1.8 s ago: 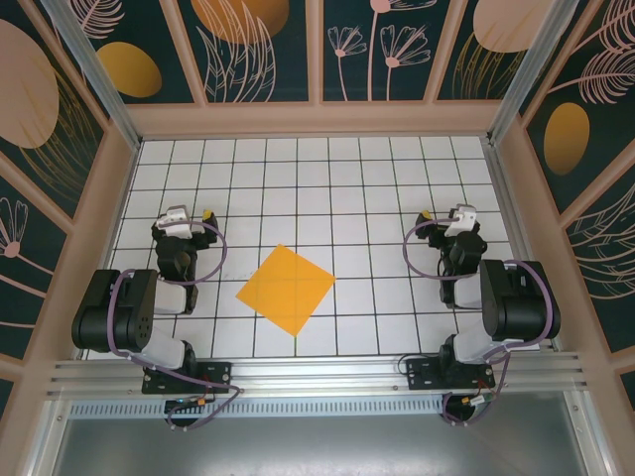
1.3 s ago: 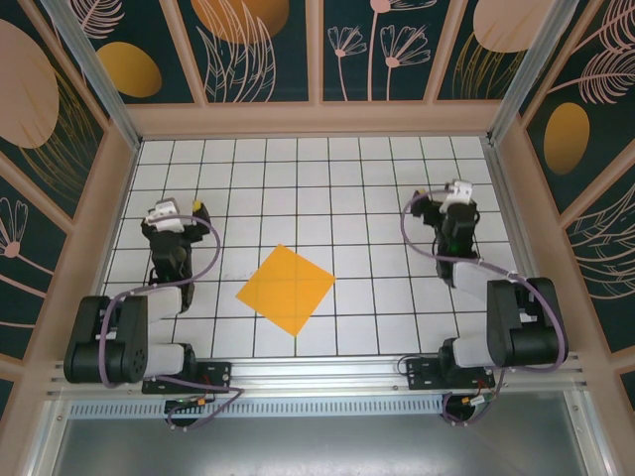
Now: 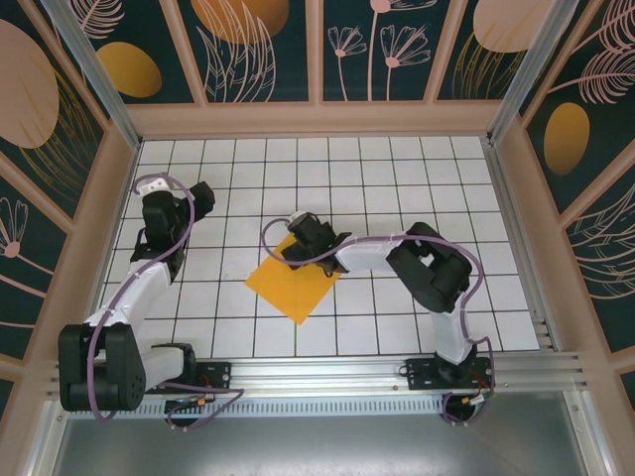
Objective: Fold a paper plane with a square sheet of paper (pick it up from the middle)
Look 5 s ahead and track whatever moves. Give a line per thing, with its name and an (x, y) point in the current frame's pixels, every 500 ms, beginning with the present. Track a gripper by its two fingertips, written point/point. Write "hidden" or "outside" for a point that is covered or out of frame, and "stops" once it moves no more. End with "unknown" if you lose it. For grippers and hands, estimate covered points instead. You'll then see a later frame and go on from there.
orange square paper sheet: (295, 278) (321, 248) (321, 248) (330, 247) (339, 246) (342, 246) (342, 246) (344, 246) (345, 246) (347, 245) (334, 242)
robot's left gripper: (171, 203)/(201, 187) (173, 206)/(202, 189) (176, 209)/(204, 191) (176, 210)/(204, 192) (202, 224)/(222, 205) (209, 229)/(228, 209) (209, 230)/(229, 211) (210, 232)/(229, 212) (210, 233)/(230, 213) (211, 232)/(230, 212) (223, 231)/(240, 214)
robot's right gripper: (293, 251)/(320, 233) (323, 224)/(353, 215) (293, 248)/(319, 246) (308, 242)/(333, 248) (312, 225)/(344, 227) (322, 245)/(353, 239) (327, 245)/(354, 240) (324, 244)/(355, 238) (325, 244)/(356, 239) (333, 242)/(354, 239) (324, 237)/(331, 237)

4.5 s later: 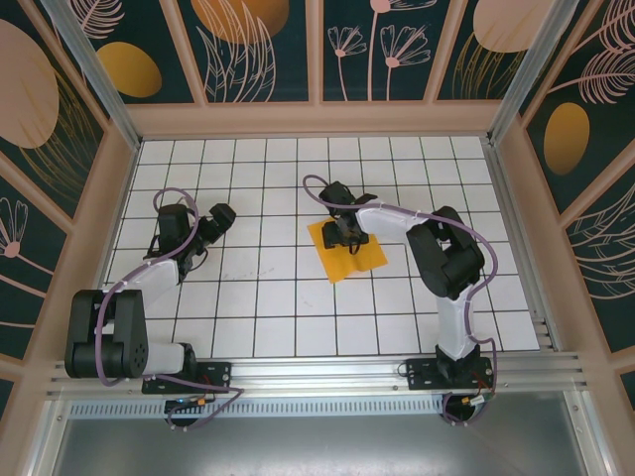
orange square paper sheet: (347, 245) (334, 242) (328, 241) (340, 246) stops
robot's left gripper: (211, 232)/(230, 213) (223, 231)/(241, 214) (243, 223)/(259, 210) (248, 225)/(264, 213) (253, 226)/(268, 214) (285, 222)/(297, 215) (308, 229)/(316, 225) (315, 230)/(320, 227) (319, 231)/(323, 228) (323, 233)/(326, 231) (328, 234)/(330, 233)
robot's right gripper: (333, 242)/(354, 239) (324, 237)/(330, 237) (326, 233)/(334, 236) (340, 239)/(358, 242) (347, 234)/(362, 237) (347, 238)/(362, 241) stops

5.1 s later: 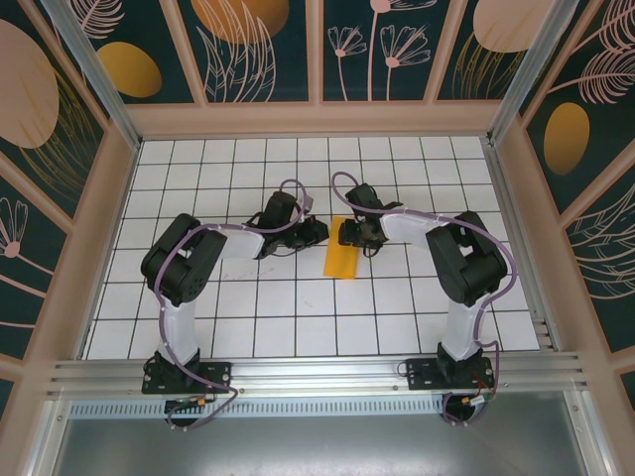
robot's right gripper: (347, 241)/(363, 243) (347, 241)/(364, 243) (347, 241)/(364, 243) (347, 242)/(364, 243) (344, 238)/(363, 241) (348, 224)/(356, 227) (344, 240)/(344, 241) (349, 248)/(349, 248) (357, 249)/(357, 249) (362, 236)/(362, 236) (354, 239)/(354, 239)

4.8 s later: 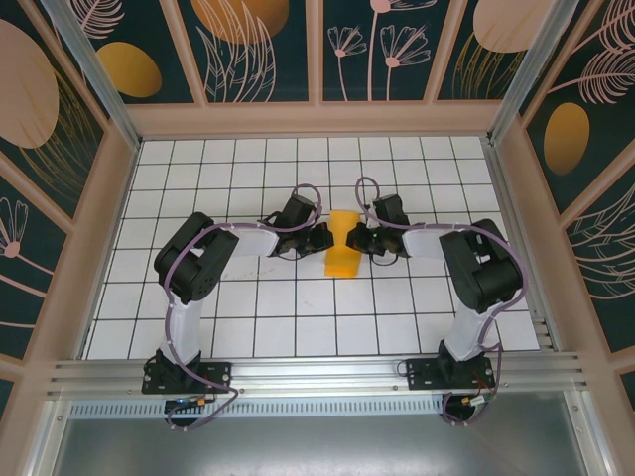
robot's right gripper: (348, 241)/(348, 241) (365, 236)/(365, 236) (343, 225)/(343, 225) (355, 226)/(355, 226) (366, 219)/(366, 219) (355, 211)/(355, 211) (360, 216)/(360, 216) (356, 215)/(356, 216) (346, 256)/(347, 256) (347, 261)/(348, 261) (352, 273)/(353, 273)

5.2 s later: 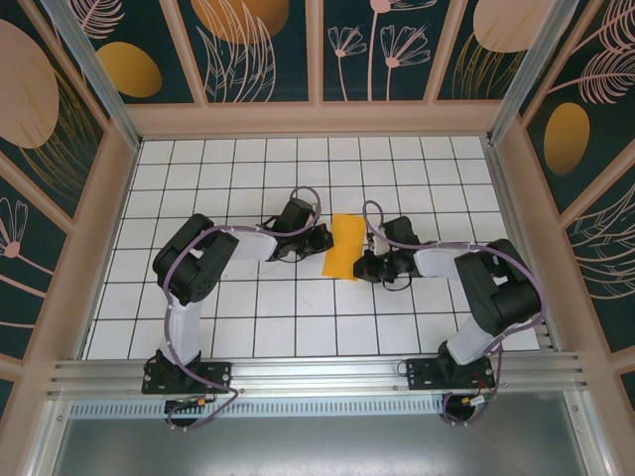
orange square paper sheet: (344, 247) (343, 246) (338, 244) (335, 243) (327, 245) (314, 249) stops
robot's left gripper: (329, 244)/(330, 244) (330, 242)/(330, 242) (292, 209)/(299, 207) (264, 230)/(278, 224) (260, 236)/(276, 228) (269, 240)/(279, 235) (307, 245)/(308, 245) (315, 255)/(316, 254) (320, 260)/(321, 260) stops
robot's right gripper: (353, 275)/(354, 275) (353, 276)/(353, 276) (331, 266)/(331, 266) (343, 238)/(343, 238) (339, 254)/(340, 254) (318, 252)/(318, 252) (332, 248)/(332, 248) (325, 252)/(325, 252) stops

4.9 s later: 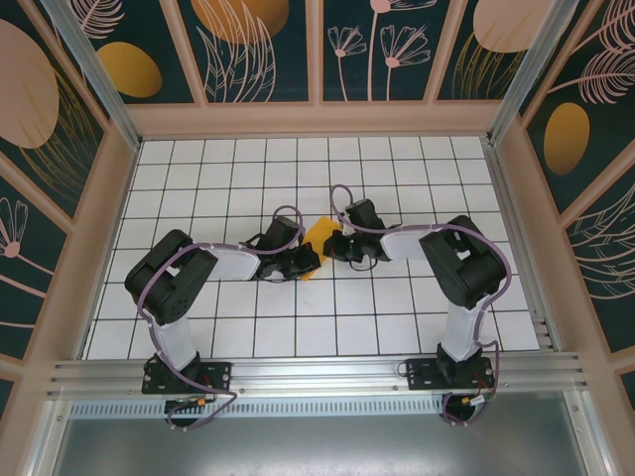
robot's left gripper: (318, 265)/(319, 265) (318, 266)/(318, 265) (318, 265)/(318, 265) (318, 265)/(318, 265) (318, 265)/(318, 265) (318, 265)/(318, 265) (326, 243)/(327, 243) (326, 245)/(327, 245) (323, 255)/(324, 254) (324, 257)/(324, 257) (317, 270)/(318, 270)
robot's right gripper: (325, 252)/(325, 252) (340, 237)/(340, 237) (342, 224)/(342, 224) (336, 241)/(336, 241) (341, 224)/(341, 224) (327, 244)/(327, 244) stops

